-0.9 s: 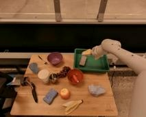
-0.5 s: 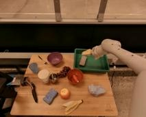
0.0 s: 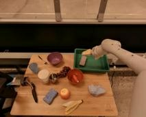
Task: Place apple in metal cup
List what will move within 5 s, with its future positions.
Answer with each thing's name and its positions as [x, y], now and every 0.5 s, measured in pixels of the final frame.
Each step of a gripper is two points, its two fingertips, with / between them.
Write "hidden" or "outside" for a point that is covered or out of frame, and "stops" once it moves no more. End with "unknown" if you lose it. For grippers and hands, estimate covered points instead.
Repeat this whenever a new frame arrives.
robot's right gripper: [83, 55]/[95, 58] [83, 55]/[95, 58] [83, 55]/[95, 58] [84, 55]/[95, 58] [83, 58]/[97, 60] [77, 67]/[91, 69] [69, 79]/[84, 80] [67, 83]/[82, 83] [63, 89]/[79, 89] [59, 91]/[75, 90] [58, 91]/[72, 90]

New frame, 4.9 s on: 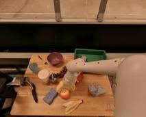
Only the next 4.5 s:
red-yellow apple: [65, 94] [65, 94] [65, 94] [65, 84] [63, 75] [57, 71] [55, 72] [53, 74] [52, 75] [53, 76]
robot's right gripper: [58, 91]/[73, 90] [58, 93]/[72, 92] [63, 93]/[68, 93] [66, 87]/[67, 87] [64, 74]/[65, 74] [58, 70]/[58, 70] [50, 73]/[56, 73] [46, 75]/[58, 74] [46, 75]/[59, 74] [49, 73]/[61, 73]

